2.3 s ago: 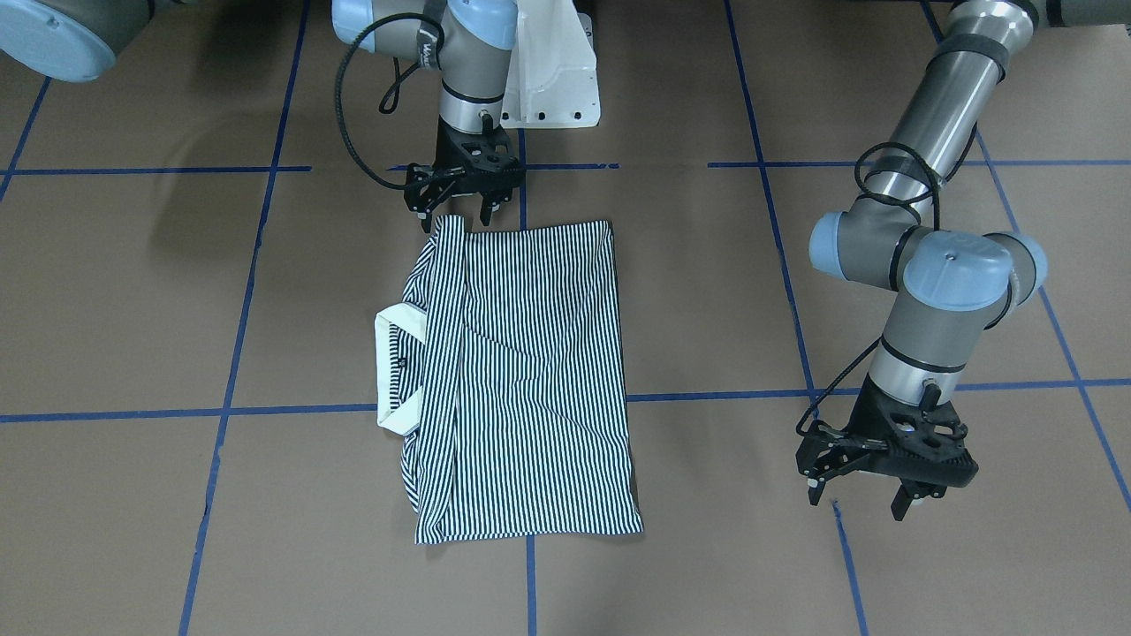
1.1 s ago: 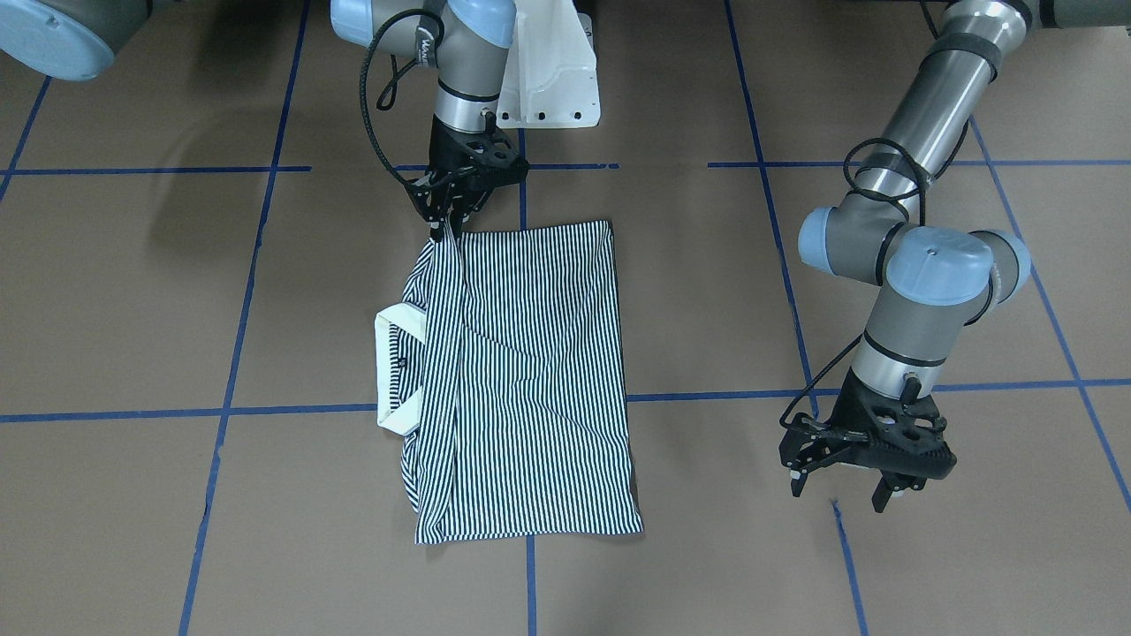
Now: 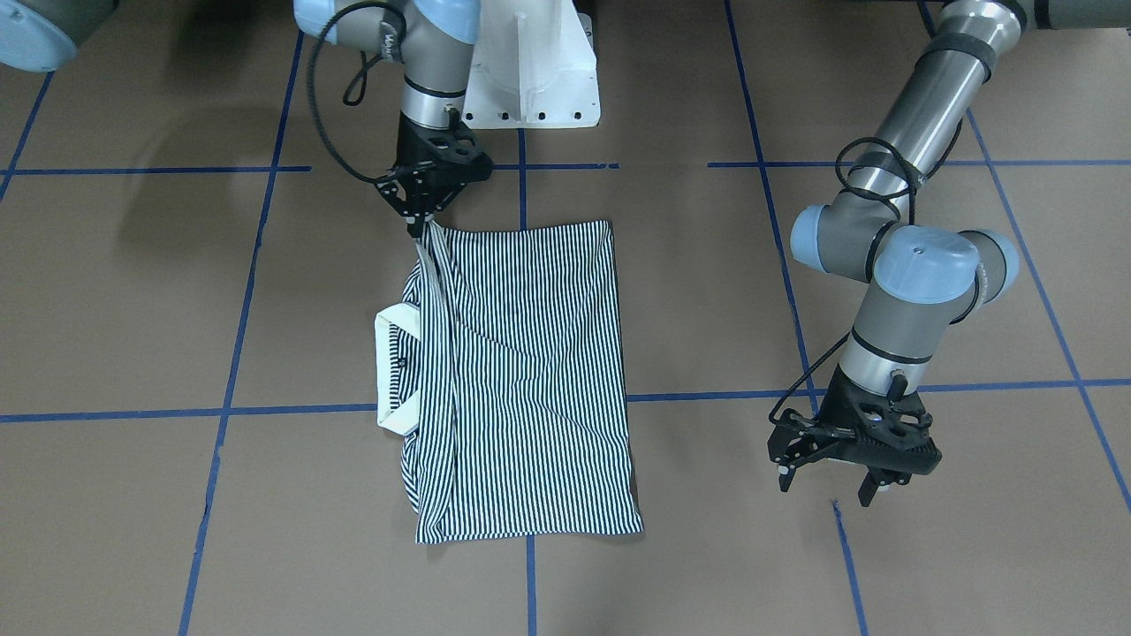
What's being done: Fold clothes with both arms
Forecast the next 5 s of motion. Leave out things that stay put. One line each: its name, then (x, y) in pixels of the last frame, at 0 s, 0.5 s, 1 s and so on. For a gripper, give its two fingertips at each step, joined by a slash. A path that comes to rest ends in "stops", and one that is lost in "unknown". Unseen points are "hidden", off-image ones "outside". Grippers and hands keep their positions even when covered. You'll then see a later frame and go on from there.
striped shirt: (516, 382) (514, 380) (511, 378) (511, 378) (511, 378) (510, 378) (509, 378) (509, 378) (507, 378) (487, 382) (468, 386)
robot's right gripper: (400, 235)/(400, 235) (396, 233)/(377, 235) (437, 238)/(380, 245) (431, 257)/(413, 260) (415, 256)/(415, 256) (384, 255)/(384, 255) (392, 254)/(371, 257) (434, 292)/(369, 298) (442, 342)/(378, 348) (427, 348)/(364, 355) (370, 369)/(303, 380)

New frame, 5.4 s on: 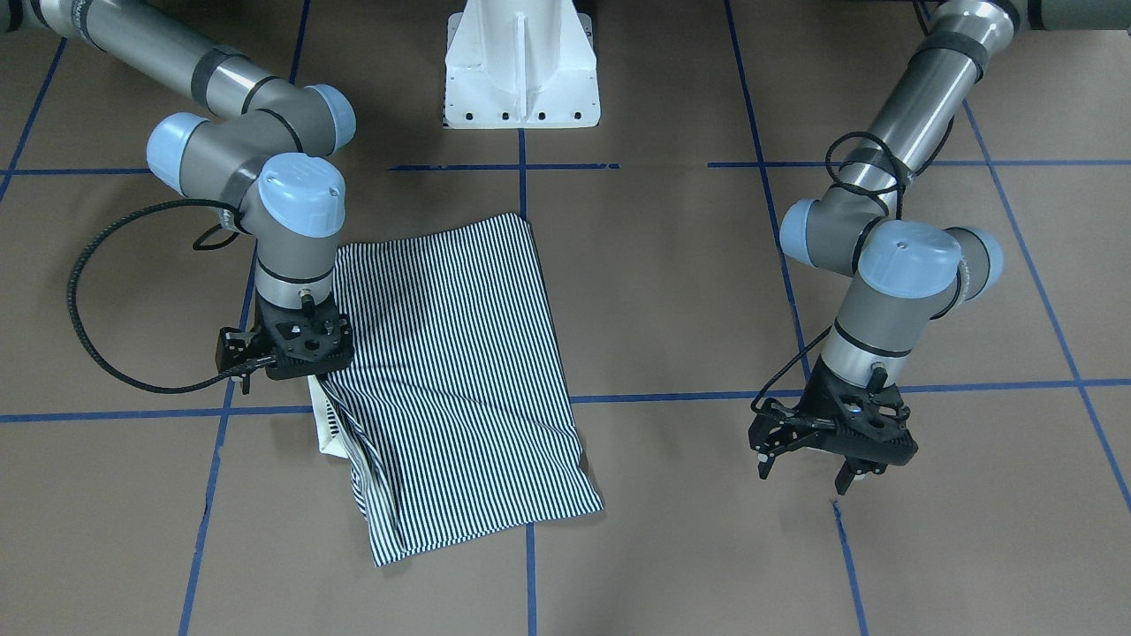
robot's left gripper: (834, 490)/(764, 475) (834, 490)/(763, 475) (827, 486)/(755, 470) (735, 412)/(671, 399) (614, 276)/(559, 268) (558, 231)/(522, 232) (541, 233)/(515, 234) (533, 239)/(508, 241) (534, 241)/(509, 244) (532, 240)/(507, 243) (525, 237)/(505, 239)
robot's right gripper: (321, 378)/(251, 390) (292, 388)/(217, 400) (350, 396)/(273, 408) (377, 373)/(306, 391) (336, 304)/(269, 316) (335, 292)/(270, 303) stops

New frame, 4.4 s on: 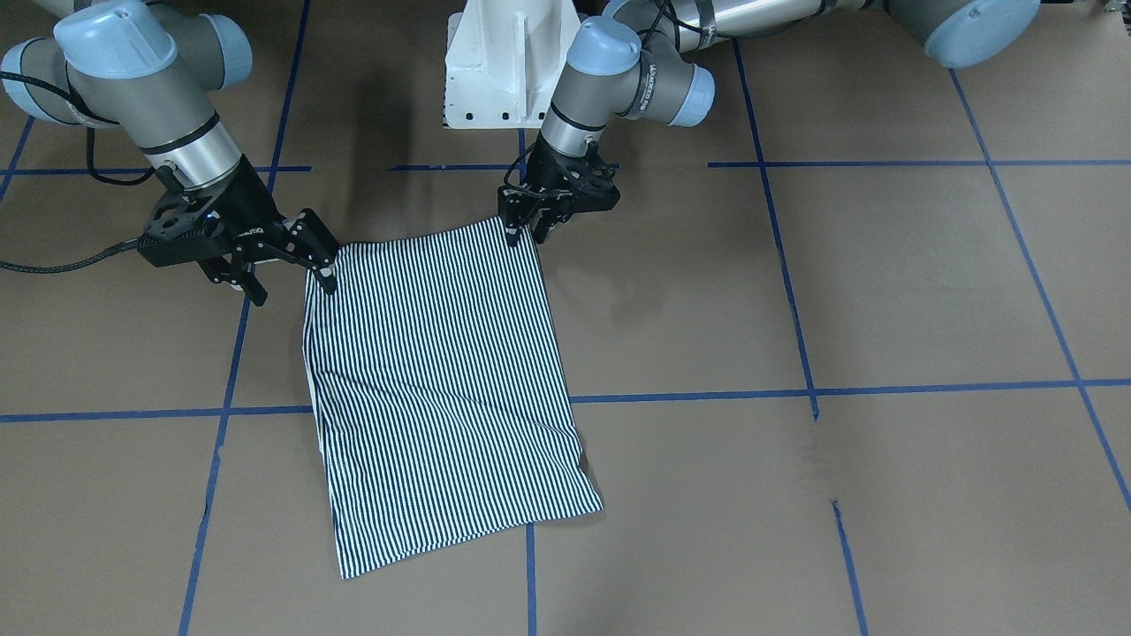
striped shirt: (444, 390) (444, 390) (444, 390) (447, 388) (455, 384) (464, 379) (473, 372) (481, 367) stops
robot's left gripper: (533, 241)/(508, 244) (528, 237)/(504, 239) (514, 235)/(514, 235) (525, 229)/(524, 230) (541, 229)/(540, 229) (573, 228)/(572, 228) (593, 220)/(592, 220) stops
robot's right gripper: (333, 292)/(268, 303) (332, 292)/(267, 303) (333, 292)/(267, 303) (333, 293)/(268, 303) (345, 288)/(282, 296) (416, 243)/(363, 247) (433, 226)/(391, 221) (450, 227)/(419, 213) stops

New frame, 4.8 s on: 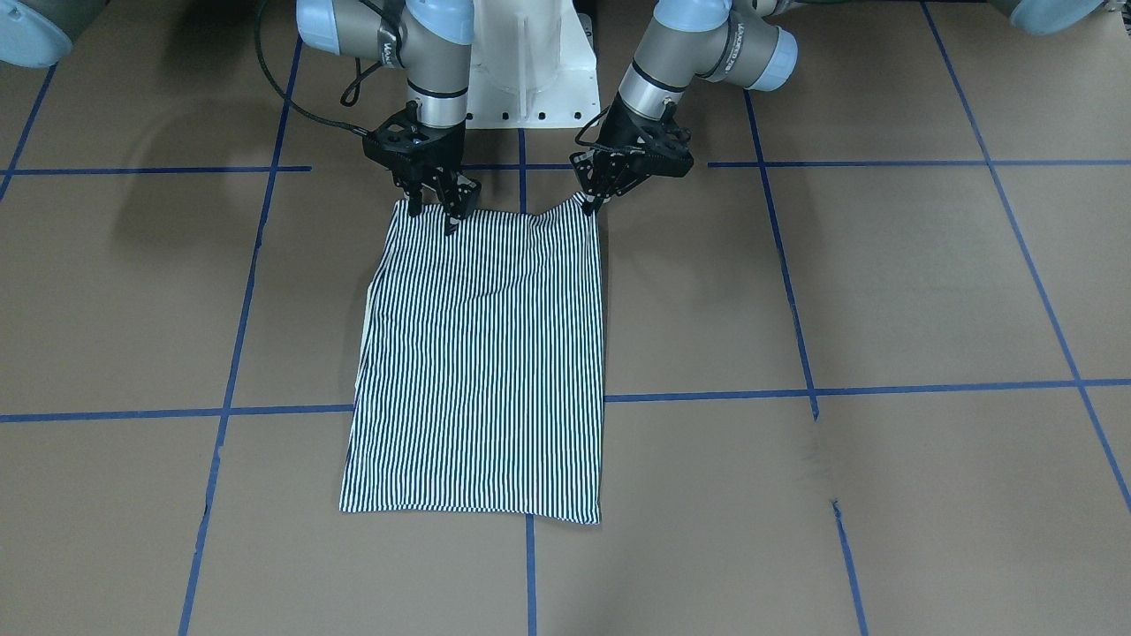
striped shirt: (481, 367) (481, 366) (481, 365) (481, 360) (488, 336) (506, 278) (514, 261) (514, 283) (512, 305) stops
robot's left gripper: (586, 214)/(586, 214) (585, 214)/(585, 213) (585, 213)/(584, 213) (581, 212)/(580, 212) (593, 178)/(592, 178) (615, 104)/(614, 104) (594, 139)/(593, 139) (601, 204)/(600, 204) (602, 285)/(601, 285) (610, 316)/(609, 317) (611, 336)/(610, 336)
robot's right gripper: (450, 234)/(418, 217) (448, 235)/(417, 218) (444, 233)/(425, 223) (440, 227)/(438, 226) (454, 187)/(452, 186) (454, 111)/(451, 110) (450, 137)/(448, 136) (454, 216)/(451, 215) (457, 266)/(454, 265) (462, 316)/(460, 315) (457, 327)/(455, 326)

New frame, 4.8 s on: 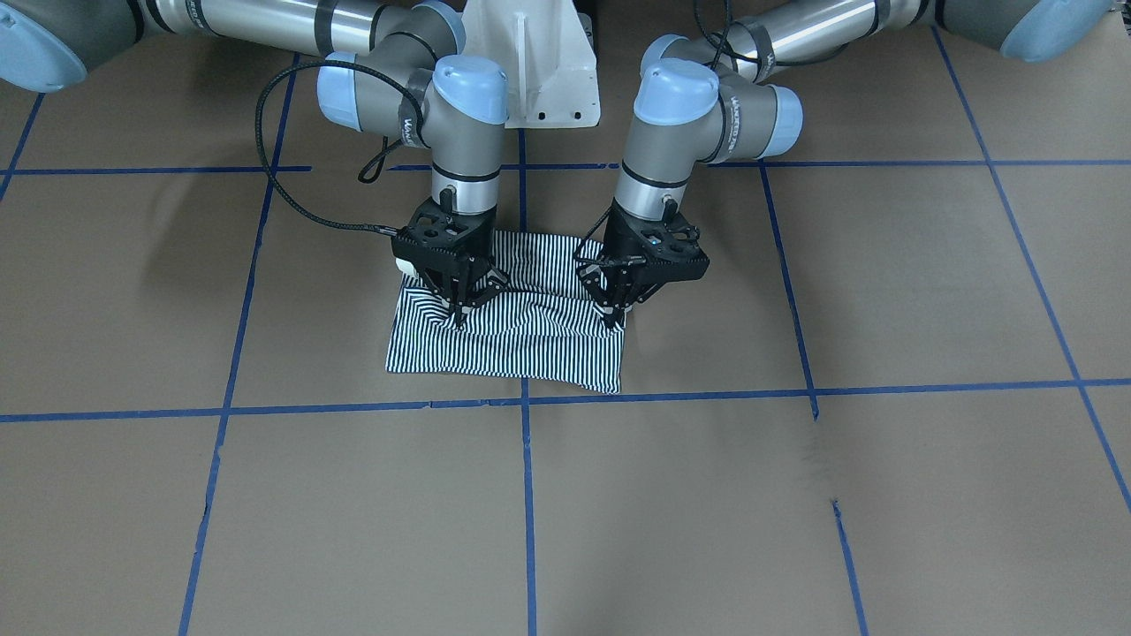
robot's left gripper: (611, 330)/(610, 330) (612, 340)/(611, 340) (622, 344)/(610, 345) (718, 369)/(658, 361) (737, 374)/(672, 364) (737, 373)/(672, 364) (736, 372)/(671, 363) (731, 370)/(667, 361) (710, 361)/(647, 354) stops
robot's right gripper: (459, 325)/(456, 324) (454, 330)/(452, 329) (456, 335)/(449, 333) (511, 327)/(460, 317) (533, 296)/(472, 291) (521, 298)/(461, 297) (486, 352)/(423, 349) (435, 418)/(366, 413) (413, 426)/(341, 432) (449, 365)/(379, 367) (450, 336)/(385, 335)

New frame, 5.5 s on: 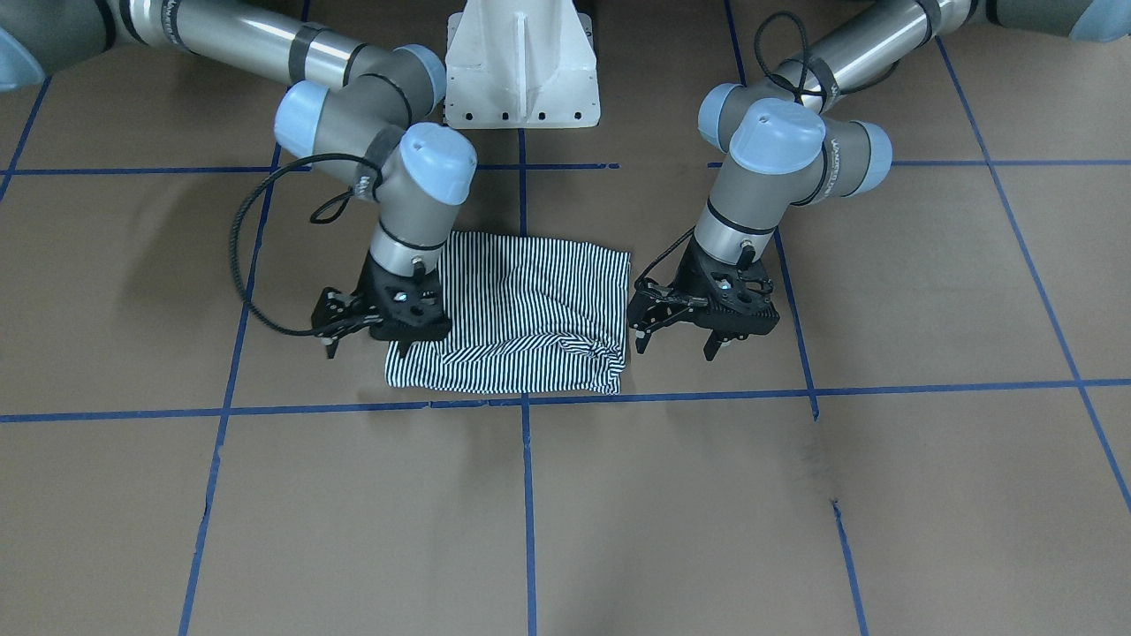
robot's right gripper: (376, 369)/(308, 370) (410, 375)/(338, 379) (467, 351)/(412, 353) (457, 350)/(421, 350) (463, 347)/(428, 347) (461, 350)/(429, 349) (459, 350)/(432, 349) (449, 350)/(445, 350) (445, 350)/(445, 350) (427, 360)/(427, 360) (430, 371)/(406, 370)

